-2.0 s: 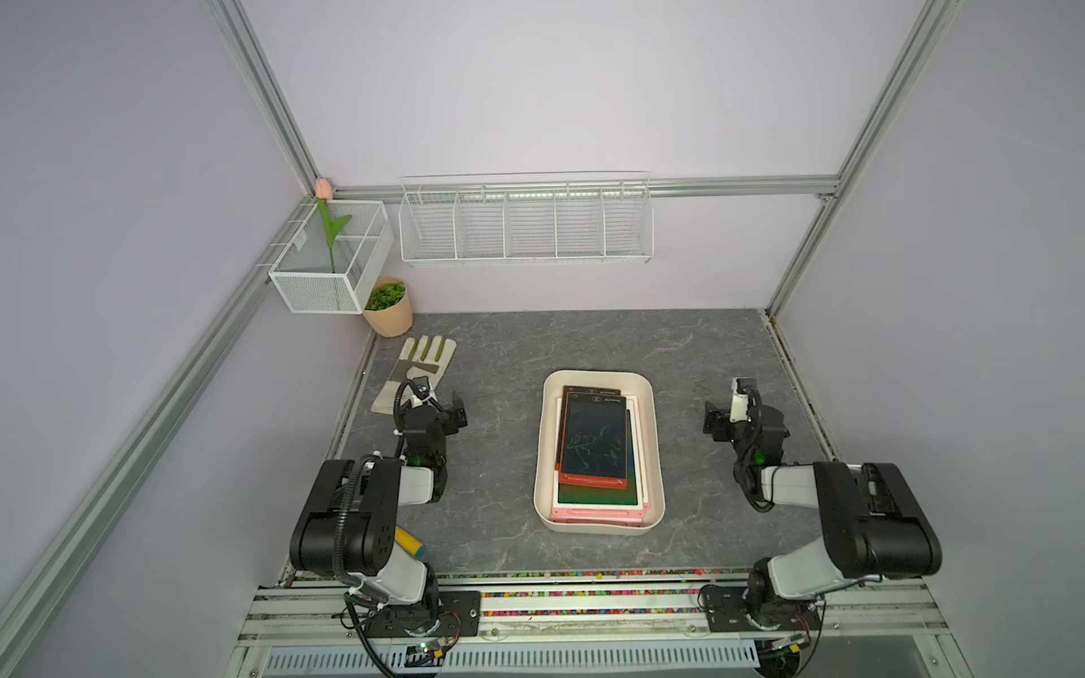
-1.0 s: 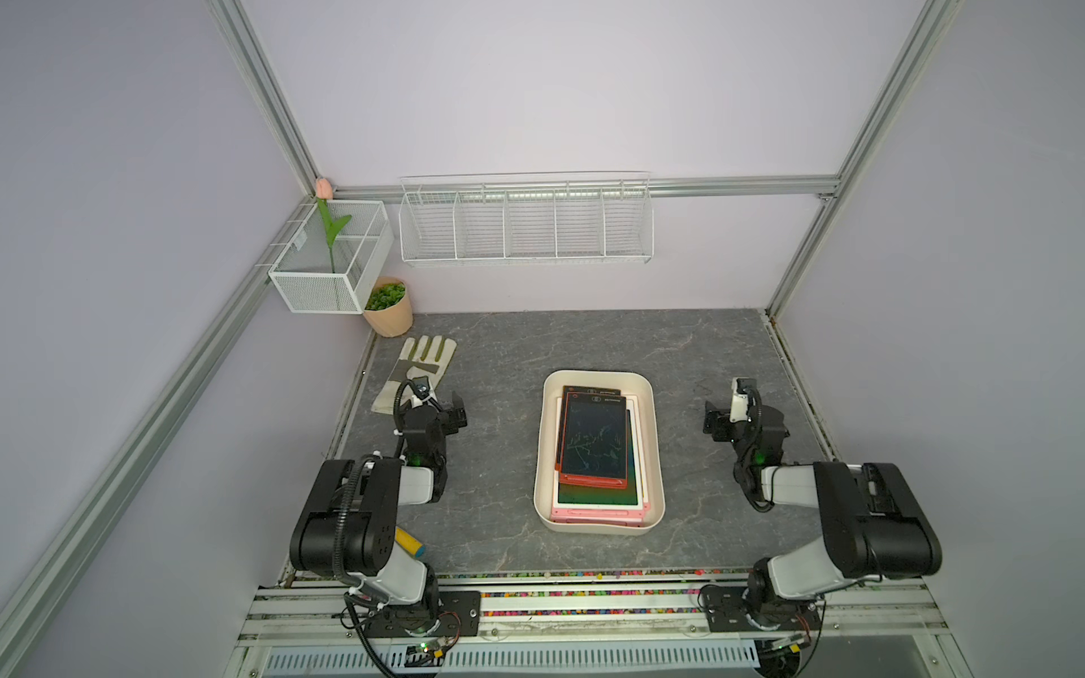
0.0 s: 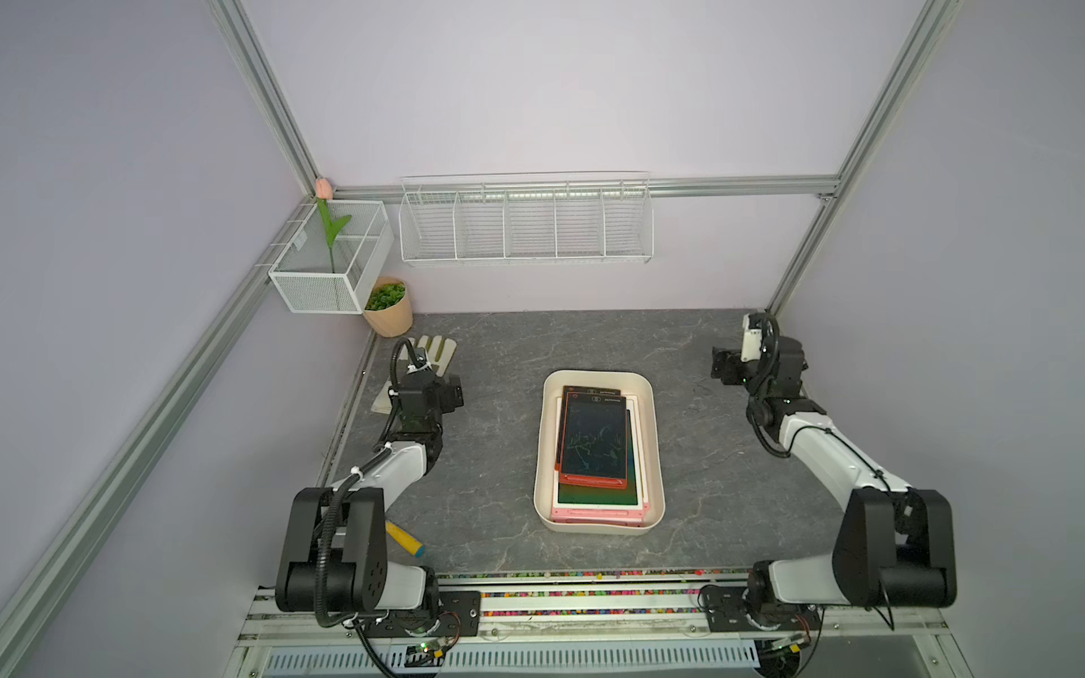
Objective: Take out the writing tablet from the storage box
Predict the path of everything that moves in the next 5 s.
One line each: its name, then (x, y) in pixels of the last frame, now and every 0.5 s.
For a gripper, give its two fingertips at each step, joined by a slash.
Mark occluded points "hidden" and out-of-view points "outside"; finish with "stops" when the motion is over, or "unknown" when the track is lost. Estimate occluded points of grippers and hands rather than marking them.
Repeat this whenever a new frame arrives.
red writing tablet: (593, 441) (593, 441) (593, 441) (593, 441) (593, 441) (593, 441) (593, 441) (591, 441) (572, 440) (522, 429) (480, 427)
cream storage box: (598, 451) (598, 451) (598, 451) (598, 451) (598, 451) (598, 451) (598, 451) (596, 451) (574, 448) (521, 436) (479, 434)
red writing tablet: (593, 442) (593, 442) (593, 442) (593, 442) (593, 442) (593, 442) (593, 442) (591, 443) (572, 442) (522, 431) (480, 428)
red writing tablet: (590, 429) (590, 429) (590, 429) (590, 429) (590, 429) (590, 429) (590, 429) (588, 429) (570, 427) (523, 417) (481, 416)
white tablet with green screen: (598, 454) (598, 454) (598, 454) (598, 454) (598, 454) (598, 454) (598, 454) (596, 454) (575, 452) (523, 441) (483, 438)
pink writing tablet: (598, 463) (598, 463) (598, 463) (598, 463) (598, 463) (598, 463) (598, 463) (596, 463) (574, 462) (521, 450) (481, 447)
robot's left gripper: (406, 383)/(449, 376) (430, 382)/(473, 372) (473, 417)/(513, 407) (491, 436)/(524, 427) (503, 443)/(528, 436) (506, 443)/(530, 437) (507, 446)/(531, 440) (501, 450)/(526, 444) (478, 444)/(506, 434) (439, 433)/(470, 415) (422, 421)/(453, 401)
robot's right gripper: (714, 349)/(752, 350) (689, 382)/(723, 387) (674, 421)/(709, 427) (662, 439)/(699, 445) (648, 453)/(683, 455) (645, 458)/(676, 458) (641, 452)/(667, 452) (632, 456)/(655, 455) (613, 468)/(633, 466) (561, 455)/(577, 453) (515, 446)/(530, 444)

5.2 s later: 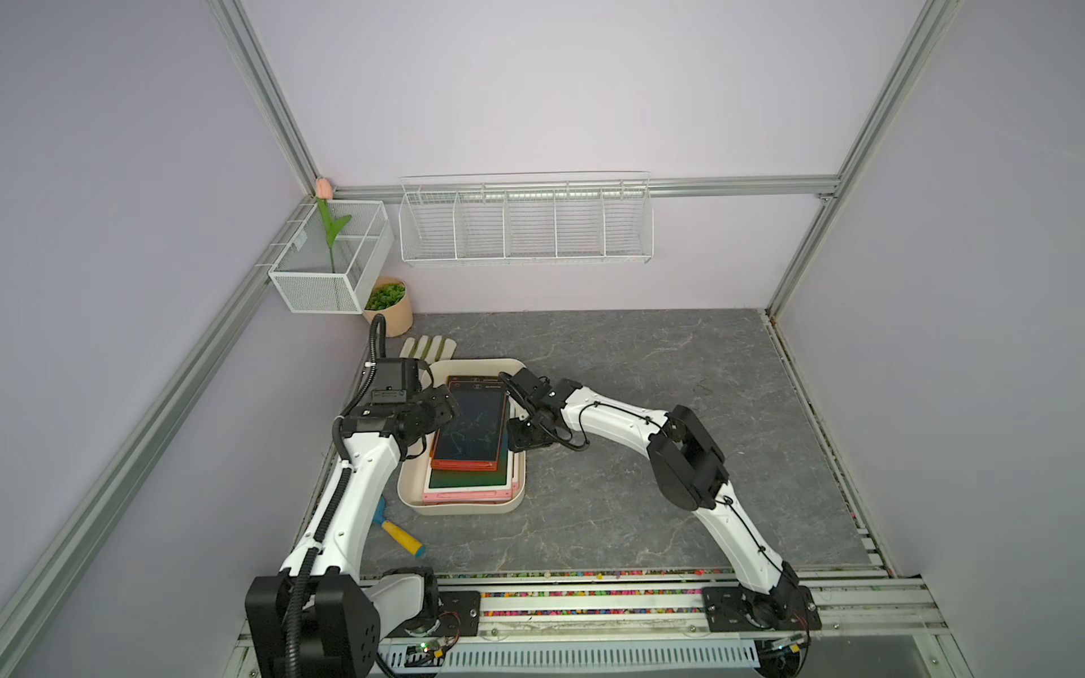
red writing tablet: (468, 427) (468, 427) (468, 427) (468, 427) (473, 428) (482, 429) (490, 427) stops
red writing tablet: (468, 429) (468, 429) (468, 429) (468, 429) (473, 429) (482, 430) (490, 429) stops
robot's left gripper: (424, 422)/(454, 403) (432, 425)/(461, 408) (437, 430)/(465, 415) (437, 429)/(465, 414) (441, 431)/(467, 418) (455, 428)/(480, 416) (462, 430)/(486, 417) (462, 431)/(488, 418) (465, 430)/(489, 418) stops
robot's right gripper: (510, 447)/(527, 444) (511, 435)/(543, 428) (524, 428)/(557, 423) (520, 427)/(551, 424) (518, 432)/(549, 429) (517, 432)/(546, 430) (515, 429)/(537, 427) (510, 433)/(528, 431) stops

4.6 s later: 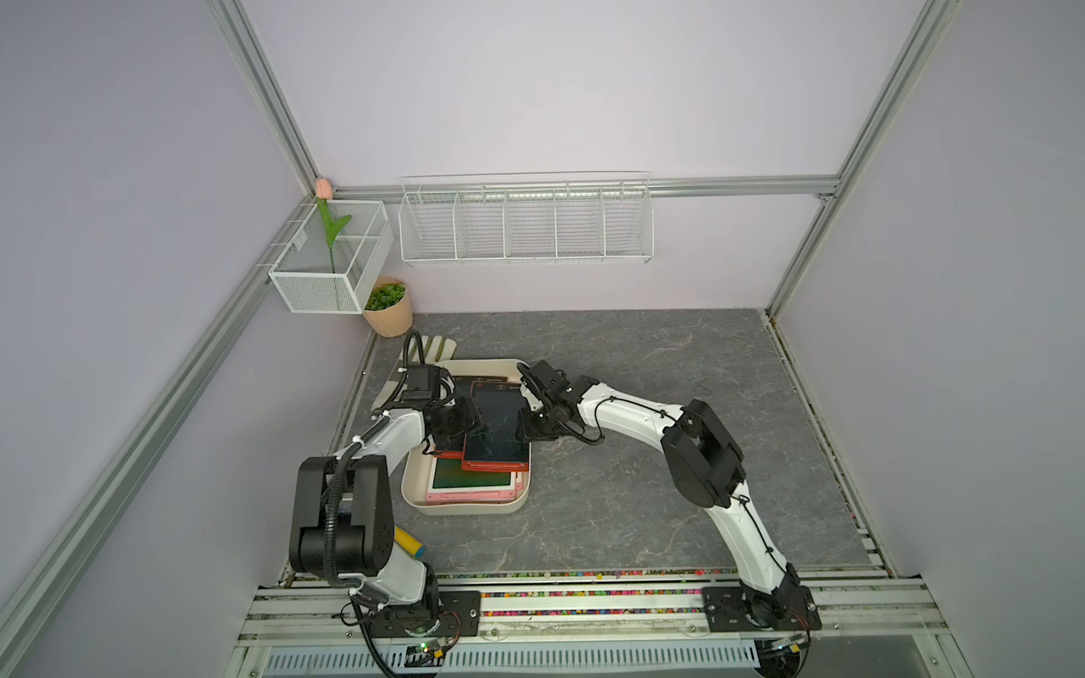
robot's left gripper: (468, 427)/(487, 416) (471, 424)/(487, 414) (470, 426)/(488, 414) (470, 433)/(489, 421) (460, 435)/(481, 422) (454, 437)/(476, 423) (454, 445)/(477, 431) (457, 447)/(480, 434) (459, 447)/(481, 433) (460, 443)/(481, 431) (468, 432)/(488, 420)

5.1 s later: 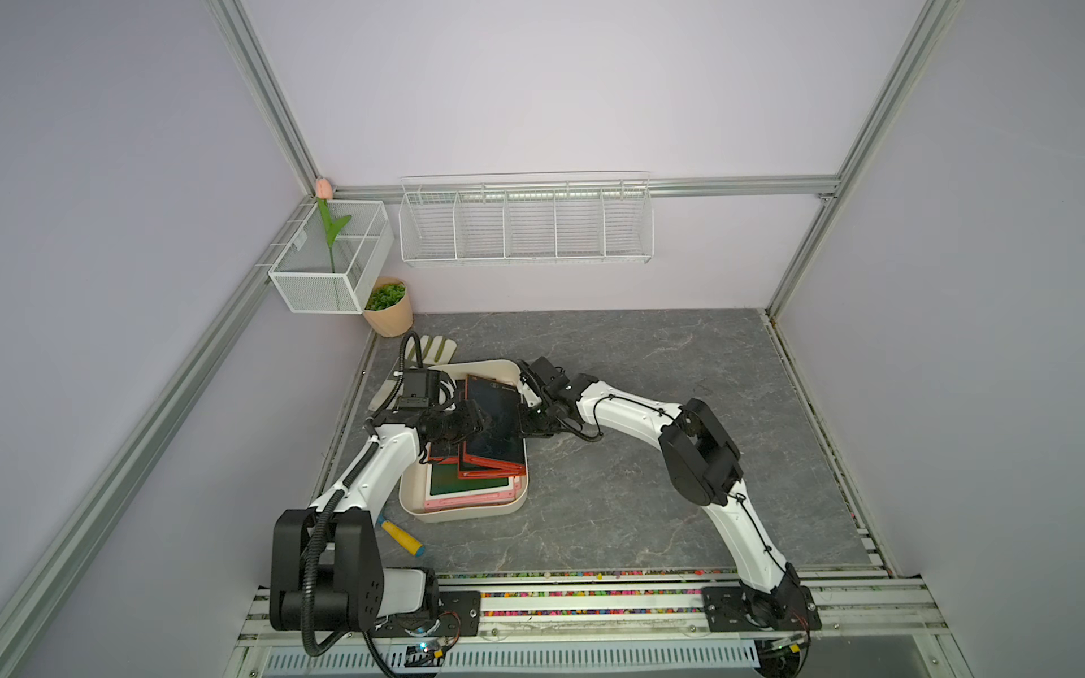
robot's left gripper: (470, 431)/(490, 419) (476, 430)/(489, 423) (481, 429)/(487, 425) (469, 416)/(475, 413) (465, 408)/(472, 404) (451, 434)/(471, 422) (454, 438)/(475, 426) (462, 433)/(481, 423) (470, 432)/(486, 424) (479, 429)/(490, 421) (487, 422)/(496, 416)
robot's right gripper: (510, 434)/(523, 434) (508, 432)/(524, 432) (508, 409)/(532, 409) (531, 403)/(556, 403) (545, 409)/(572, 410) (532, 419)/(558, 418) (514, 424)/(540, 423) (506, 430)/(527, 429) (513, 434)/(531, 434) (522, 434)/(540, 434) (525, 434)/(542, 434)

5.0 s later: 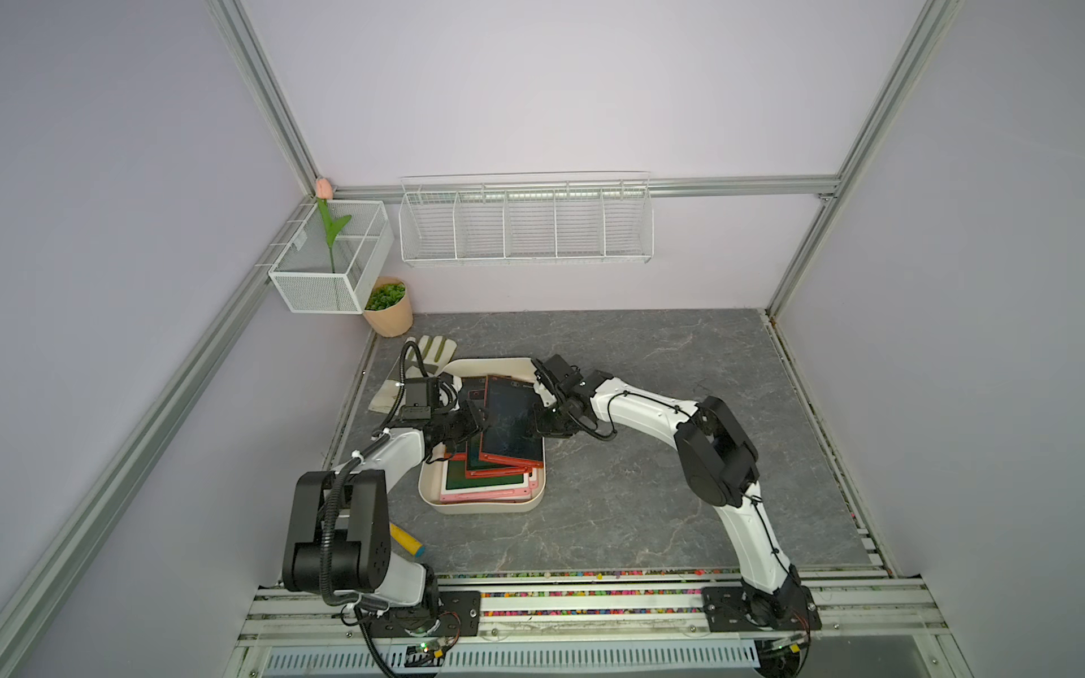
red writing tablet: (512, 422) (507, 419) (505, 419) (494, 408) (496, 392) (533, 386) (573, 382) (586, 373) (596, 373) (600, 372) (606, 368)
robot's left gripper: (487, 422)/(496, 416) (499, 426)/(506, 421) (499, 427)/(500, 427) (489, 419)/(490, 418) (486, 403)/(487, 403) (528, 395)/(529, 395) (573, 396)/(574, 396) (590, 391)/(591, 390) (596, 384)/(597, 383) (599, 382)/(600, 381) (604, 379)/(604, 378)
robot's right gripper: (525, 434)/(542, 434) (516, 433)/(534, 433) (514, 428)/(534, 428) (523, 414)/(545, 415) (548, 408)/(570, 411) (600, 415)/(620, 420) (642, 444)/(657, 454) (634, 434)/(643, 444) (626, 422)/(633, 430) (618, 409)/(622, 416) (621, 401)/(624, 407)

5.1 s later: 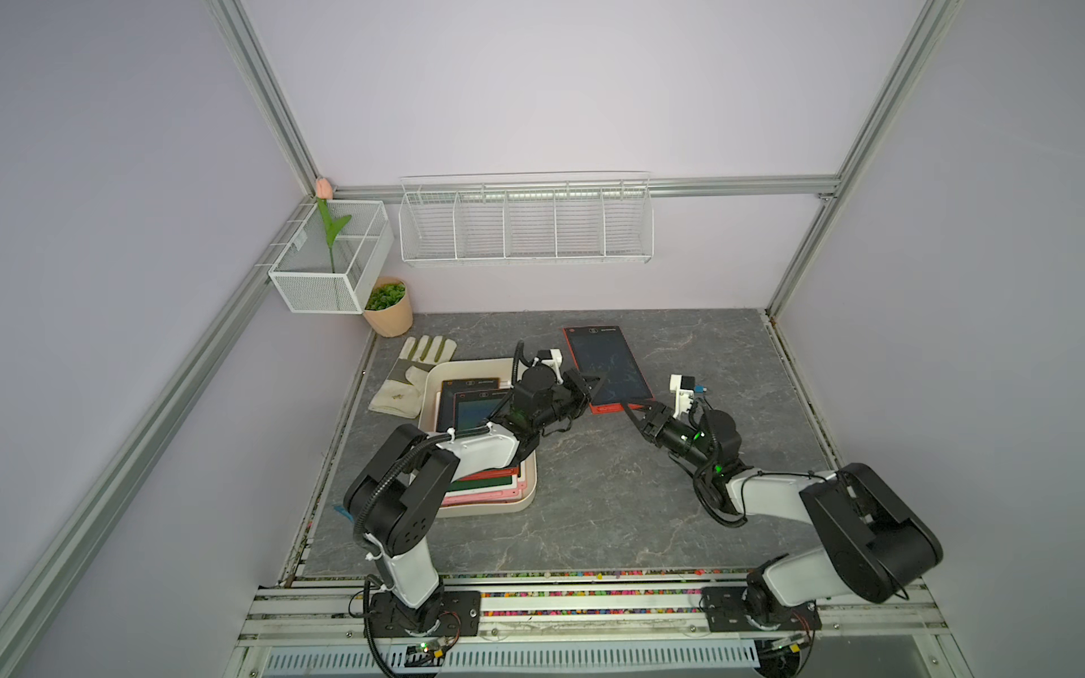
red writing tablet: (607, 368) (610, 366) (615, 364) (615, 363) (616, 360) (620, 361) (631, 359) (640, 351) (672, 341) (702, 337) (709, 340)
robot's left gripper: (605, 379)/(606, 378) (608, 377)/(609, 377) (614, 376)/(615, 375) (614, 376)/(614, 375) (615, 371)/(615, 371) (616, 378)/(619, 373) (628, 385)/(633, 379) (632, 391)/(641, 380) (618, 398)/(628, 386) (596, 404)/(612, 394) (582, 410)/(601, 402)
robot's right gripper: (623, 400)/(625, 405) (629, 397)/(631, 402) (631, 392)/(634, 398) (628, 386)/(631, 391) (628, 378)/(629, 381) (631, 378)/(633, 380) (645, 383)/(646, 385) (651, 374)/(651, 375) (671, 362)/(672, 363) (714, 364)/(714, 365) (713, 353)/(713, 355)

